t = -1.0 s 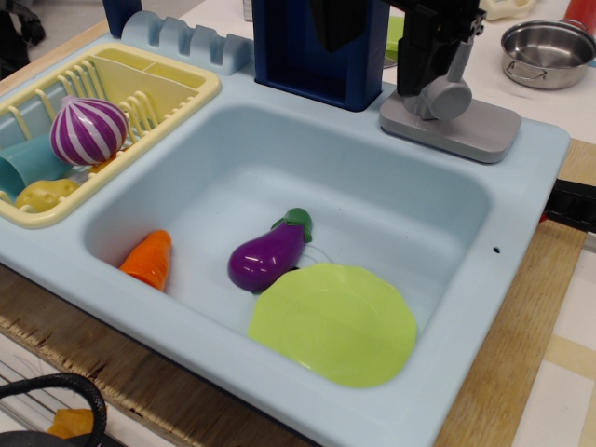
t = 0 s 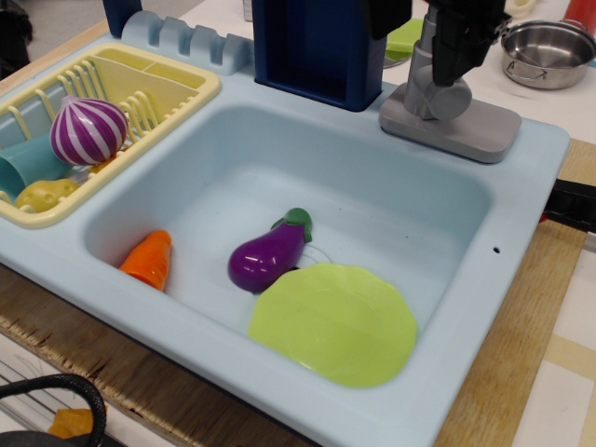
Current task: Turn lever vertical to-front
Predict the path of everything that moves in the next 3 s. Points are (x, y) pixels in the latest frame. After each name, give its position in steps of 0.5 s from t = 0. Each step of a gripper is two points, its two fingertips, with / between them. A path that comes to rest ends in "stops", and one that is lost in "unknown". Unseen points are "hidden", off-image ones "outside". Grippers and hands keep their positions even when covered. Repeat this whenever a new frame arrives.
gray faucet lever: (452, 82) (452, 80) (452, 79) (452, 79) (445, 84) (440, 87) (437, 90)
black robot gripper: (379, 37)/(443, 85) (404, 36)/(465, 82) (453, 45)/(490, 73) (449, 49)/(472, 64) (429, 63)/(447, 75) (412, 73)/(429, 85) (398, 84)/(413, 95)

